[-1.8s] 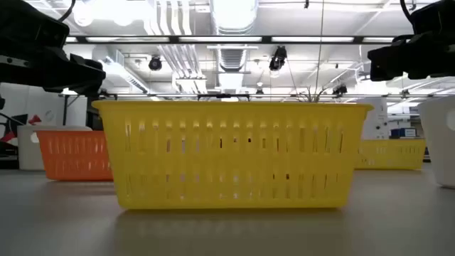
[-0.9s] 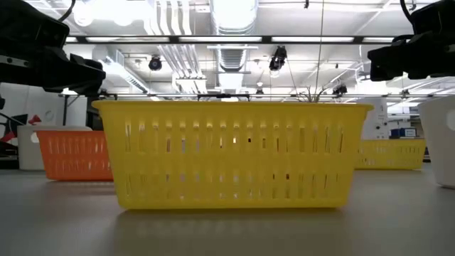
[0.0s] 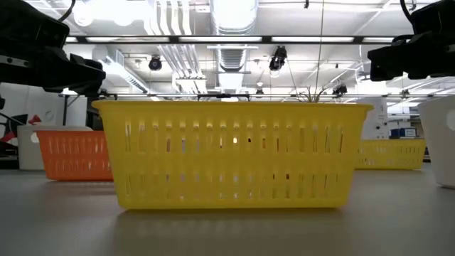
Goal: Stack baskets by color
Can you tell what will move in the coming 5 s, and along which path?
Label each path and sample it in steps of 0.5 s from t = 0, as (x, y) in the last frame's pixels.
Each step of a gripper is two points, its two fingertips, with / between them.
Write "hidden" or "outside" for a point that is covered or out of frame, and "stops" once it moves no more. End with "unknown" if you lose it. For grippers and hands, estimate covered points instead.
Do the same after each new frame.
robot's left gripper: (101, 85)/(100, 85) (101, 85)/(101, 85) (101, 85)/(101, 85) (108, 34)/(108, 34) outside outside (141, 29)/(141, 29) (153, 71)/(153, 71) (76, 102)/(75, 102) (87, 115)/(74, 117) (69, 127)/(55, 131)
robot's right gripper: (371, 67)/(371, 67) (371, 67)/(371, 67) (371, 67)/(371, 67) (370, 64)/(370, 64) (370, 60)/(370, 61) (358, 23)/(358, 23) outside outside (331, 8)/(331, 8) (331, 11)/(331, 11) (331, 12)/(331, 12)

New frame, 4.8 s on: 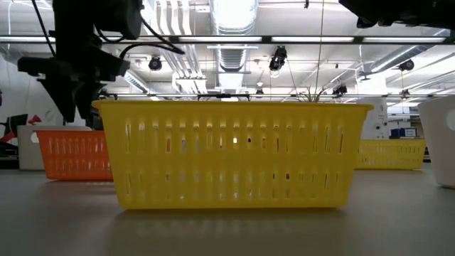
white plastic bin with handle slots: (55, 148) (52, 148) (55, 142) (89, 110) (145, 79) (161, 90) (173, 102) (173, 113) hidden hidden hidden
robot's left gripper: (82, 118)/(69, 121) (65, 134)/(54, 137) (63, 133)/(63, 133) (102, 94)/(102, 94) (163, 59)/(163, 59) (183, 73)/(183, 73) (185, 89)/(185, 89) (186, 104)/(186, 104) (188, 110)/(188, 110) (187, 107)/(184, 107) (228, 69)/(229, 67)
robot's right gripper: (331, 12)/(331, 12) (331, 12)/(331, 12) (331, 14)/(331, 14) (331, 14)/(331, 14) (331, 17)/(331, 17) (331, 21)/(331, 21) (331, 21)/(331, 21) (332, 21)/(331, 21) (332, 24)/(332, 24) (332, 29)/(332, 29) (333, 32)/(332, 32)

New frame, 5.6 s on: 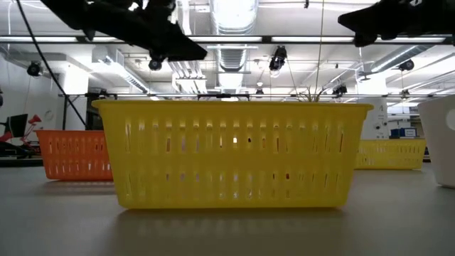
robot's left gripper: (203, 57)/(204, 54) (182, 50)/(182, 48) (176, 38)/(177, 37) (177, 39)/(177, 39) (177, 41)/(177, 39) (180, 55)/(178, 50) (163, 87)/(156, 81) (135, 95)/(127, 86) outside outside outside
robot's right gripper: (333, 32)/(333, 32) (325, 24)/(325, 24) (282, 46)/(282, 46) (307, 92)/(307, 92) (320, 111)/(320, 111) (311, 106)/(311, 106) (308, 104)/(308, 104) (312, 90)/(312, 90) (305, 79)/(305, 79) (304, 80)/(304, 80) (317, 92)/(317, 92)

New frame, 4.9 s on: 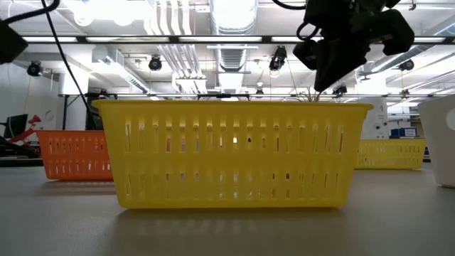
orange slotted basket: hidden hidden hidden (53, 41) (151, 56) (248, 70) (272, 95) hidden hidden hidden hidden
robot's left gripper: outside outside outside (82, 10)/(82, 10) outside (262, 25)/(262, 25) (274, 60)/(275, 59) (274, 61)/(282, 52) (246, 30)/(245, 23) (196, 36)/(196, 33) (178, 9)/(179, 11)
robot's right gripper: (315, 89)/(315, 89) (334, 103)/(334, 103) (356, 96)/(356, 96) (353, 79)/(353, 79) (352, 67)/(352, 67) (362, 48)/(362, 48) (363, 29)/(363, 29) (362, 34)/(362, 34) (361, 47)/(361, 47) (337, 51)/(337, 51) (296, 63)/(296, 63)

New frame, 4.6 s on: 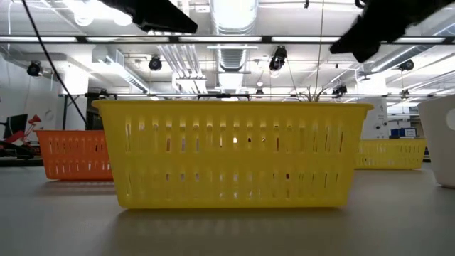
yellow slotted basket: (232, 154) (232, 154) (232, 154) (232, 154) (232, 154) (232, 154) (232, 155) (232, 103) (273, 46) (307, 49) (344, 79)
robot's left gripper: (194, 29)/(194, 27) (174, 14)/(175, 16) (164, 12)/(165, 16) (160, 11)/(162, 15) (158, 3)/(159, 6) outside outside outside outside outside outside
robot's right gripper: (328, 47)/(328, 47) (292, 70)/(292, 70) (279, 72)/(279, 75) (290, 54)/(286, 66) outside/(256, 29) (195, 62)/(198, 92) (176, 125)/(182, 132) (183, 77)/(184, 78) outside (283, 35)/(283, 35) (334, 67)/(334, 67)

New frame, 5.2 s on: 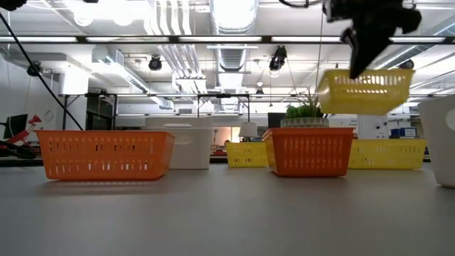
yellow slotted basket: (365, 92) (376, 114) (378, 128) (380, 147) (380, 151) stops
robot's left gripper: outside outside outside outside outside (166, 26)/(166, 25) (173, 30)/(173, 28) (172, 40)/(172, 37) (174, 43)/(175, 40) (176, 37)/(176, 33) (133, 94)/(133, 94)
robot's right gripper: (351, 80)/(351, 80) (361, 106)/(361, 106) (362, 123)/(361, 123) (356, 119)/(355, 118) (297, 79)/(296, 79) (296, 77)/(295, 76) (298, 67)/(298, 67) (305, 62)/(305, 62) (304, 62)/(304, 62) stops

